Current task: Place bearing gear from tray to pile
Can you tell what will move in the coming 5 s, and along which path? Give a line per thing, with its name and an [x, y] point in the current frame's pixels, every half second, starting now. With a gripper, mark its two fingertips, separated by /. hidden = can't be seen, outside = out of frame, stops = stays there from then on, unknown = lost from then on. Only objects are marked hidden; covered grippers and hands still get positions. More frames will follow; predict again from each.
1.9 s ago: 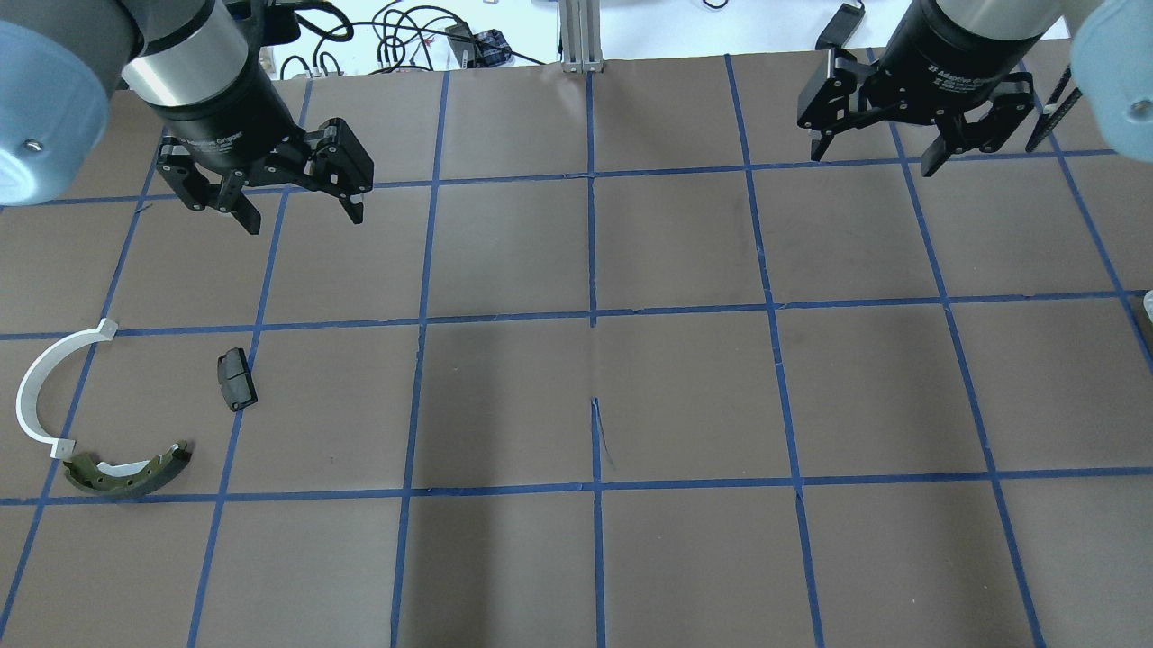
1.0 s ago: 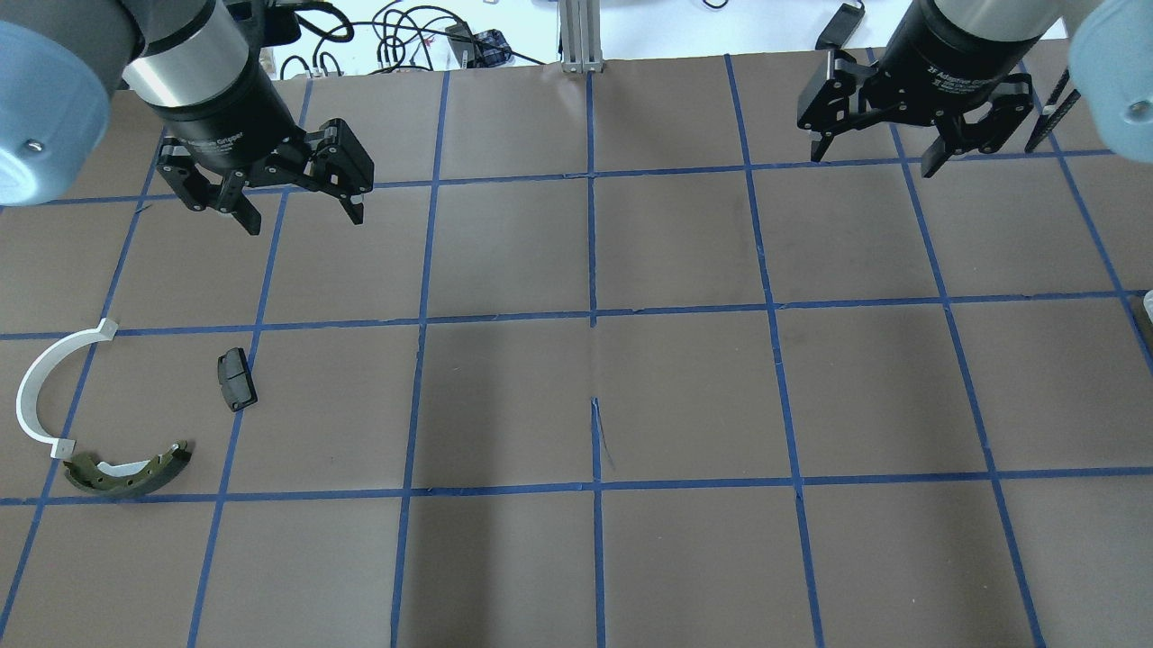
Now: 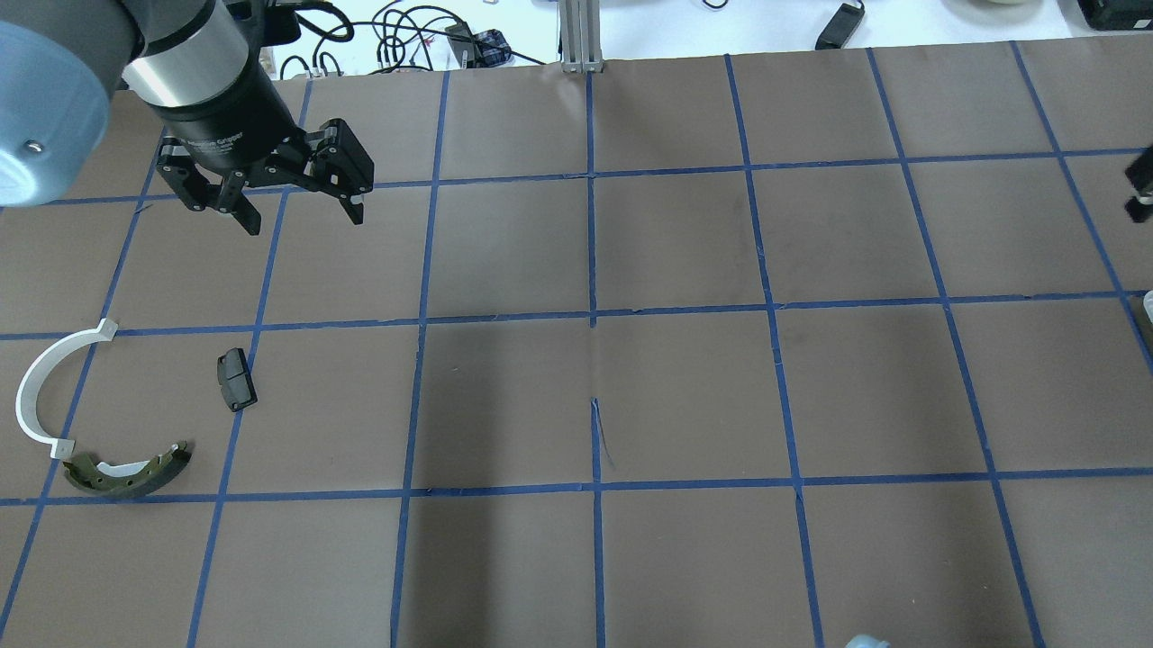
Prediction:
small black bearing gear: hidden hidden hidden hidden hidden hidden hidden [787, 292] [679, 296] [600, 316] [587, 320]
robot's left gripper: [264, 228]/[357, 217] [264, 228]/[357, 217] [264, 228]/[357, 217] [264, 228]/[358, 218] [264, 229]/[357, 218] [264, 229]/[358, 218] [265, 229]/[358, 218] [262, 230]/[355, 220] [267, 236]/[357, 227] [288, 261]/[370, 253] [296, 264]/[375, 255]
robot's right gripper: [1141, 212]/outside outside outside outside outside outside outside [894, 294]/[916, 300] [665, 297]/[682, 304] [599, 314]/[613, 320] [592, 290]/[645, 309]

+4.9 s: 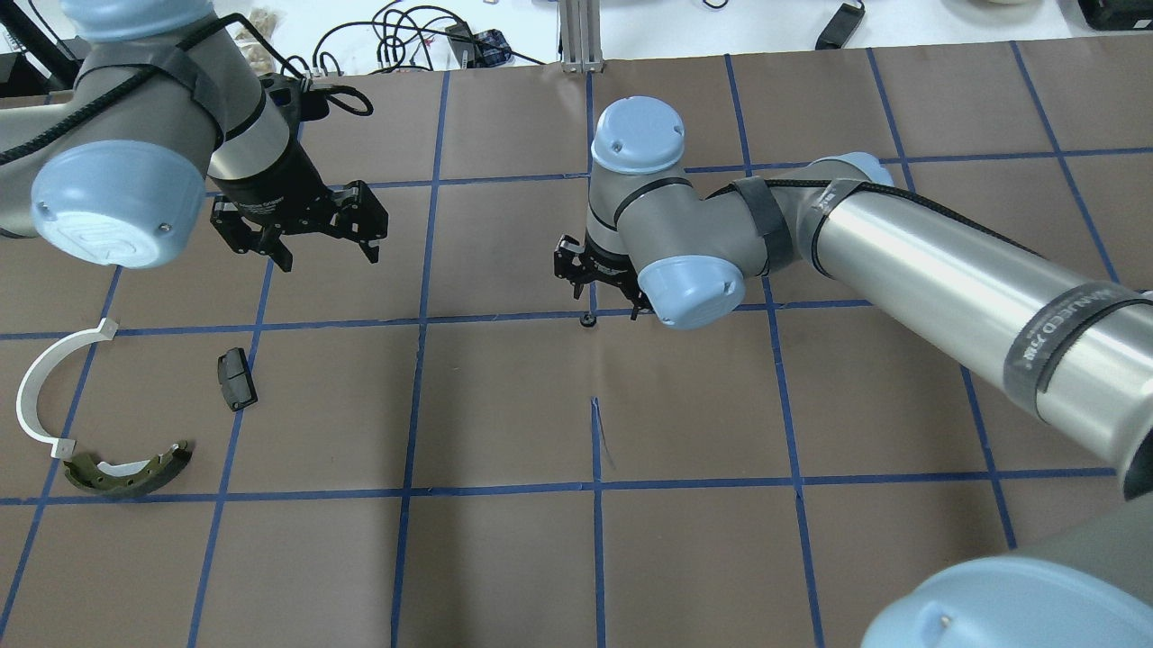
small black bearing gear: [587, 320] [587, 320] [587, 320] [587, 320] [587, 320] [587, 320] [576, 307] [492, 279] [345, 283] [245, 327] [197, 371]
robot's left gripper: [295, 266]/[373, 258] [347, 253]/[424, 241] [469, 262]/[539, 256] [551, 297]/[616, 300] [564, 315]/[624, 318] [571, 314]/[618, 316] [584, 314]/[600, 314] [502, 275]/[518, 275] [308, 287]/[325, 289] [210, 341]/[226, 343] [189, 371]/[204, 372]
robot's right gripper: [587, 295]/[636, 313] [744, 247]/[823, 259] [1038, 267]/[1117, 257] outside outside outside outside outside outside [1151, 321]/outside [909, 265]/[921, 259]

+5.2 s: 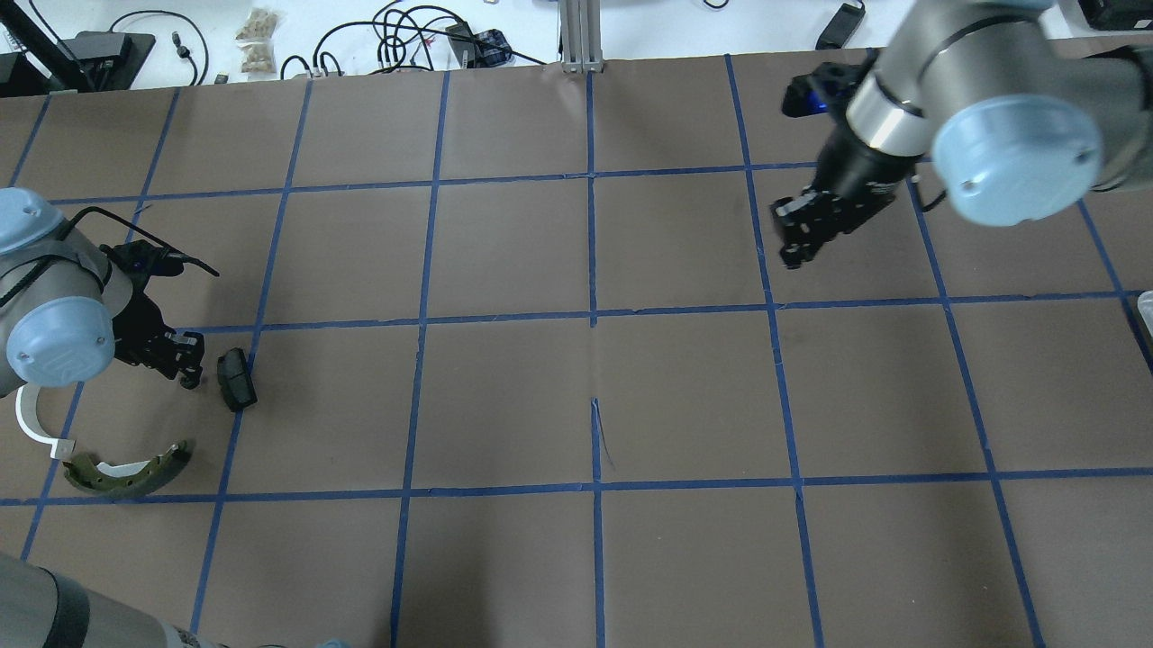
small black bearing gear: [791, 259] [683, 267] [649, 284] [623, 302] [602, 317] [602, 317] [602, 317] [602, 317] [601, 316] [562, 286] [439, 253]
robot's left gripper: [180, 374]/[198, 375] [148, 333]/[204, 336] [170, 283]/[230, 287] [260, 259]/[325, 258] [415, 266]/[480, 259] [547, 286]/[610, 283] [570, 321]/[631, 316] [576, 321]/[630, 315] [594, 319]/[615, 316] [552, 282]/[568, 281] [379, 249]/[396, 248]
robot's right gripper: [796, 259]/[811, 255] [625, 279]/[639, 279] [594, 299]/[619, 299] [625, 242]/[694, 240] [817, 194]/[905, 191] [871, 164]/[972, 169] [843, 138]/[945, 148] [788, 143]/[886, 152] stops

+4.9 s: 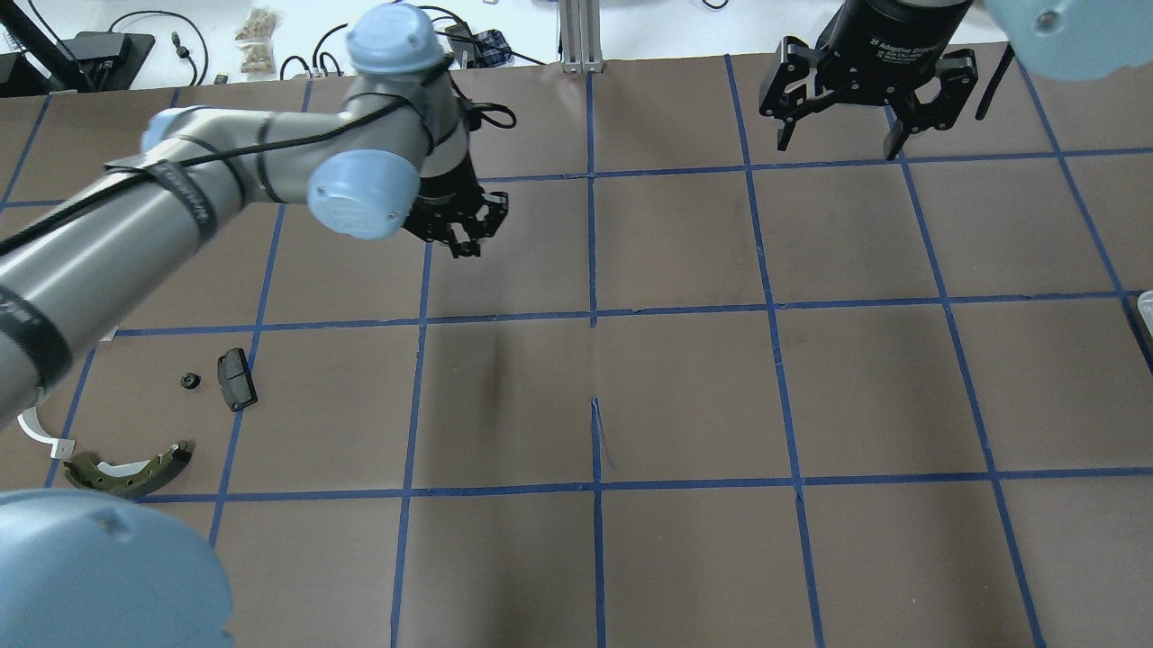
small black bearing gear: [465, 250] [240, 275] [179, 333] [171, 356] [170, 369] [169, 380] stops
robot's left gripper: [400, 249]/[417, 248] [228, 276]/[244, 277] [163, 336]/[177, 339] [164, 363]/[178, 364] [139, 350]/[190, 355] [186, 282]/[249, 284] [272, 239]/[353, 239] [277, 230]/[368, 232] [254, 207]/[348, 204] stops

